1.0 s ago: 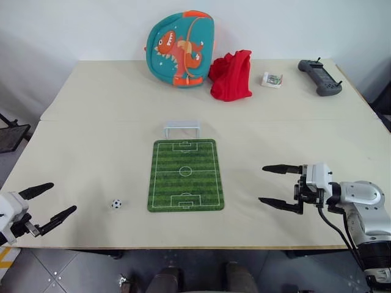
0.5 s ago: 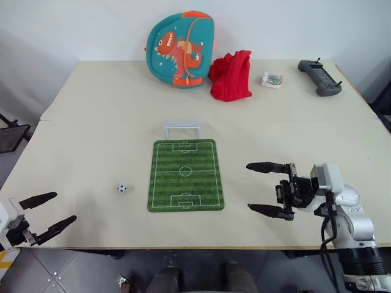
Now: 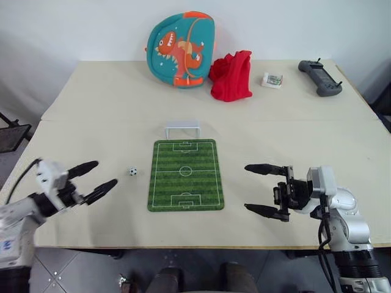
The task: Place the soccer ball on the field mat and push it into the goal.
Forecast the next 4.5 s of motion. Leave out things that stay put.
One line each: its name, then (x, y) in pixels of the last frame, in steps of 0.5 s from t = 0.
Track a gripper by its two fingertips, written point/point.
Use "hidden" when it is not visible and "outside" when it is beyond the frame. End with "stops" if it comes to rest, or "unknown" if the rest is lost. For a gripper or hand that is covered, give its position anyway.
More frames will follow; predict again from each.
small soccer ball: (133, 172) (139, 161) (145, 151) (157, 158) (183, 188) (193, 197) stops
left gripper: (117, 181)/(98, 163) (139, 164)/(125, 152) (151, 153)/(143, 146) (166, 160)/(161, 154) (191, 193)/(188, 184) (201, 206)/(199, 191) (203, 206)/(200, 187) (203, 205)/(200, 188) (204, 207)/(201, 196) (204, 208)/(202, 204)
right gripper: (244, 205)/(244, 168) (240, 204)/(243, 168) (236, 203)/(240, 168) (242, 210)/(246, 174) (259, 226)/(258, 188) (263, 228)/(259, 190) (258, 223)/(256, 186) (258, 220)/(257, 183) (263, 217)/(263, 181) (267, 213)/(269, 180)

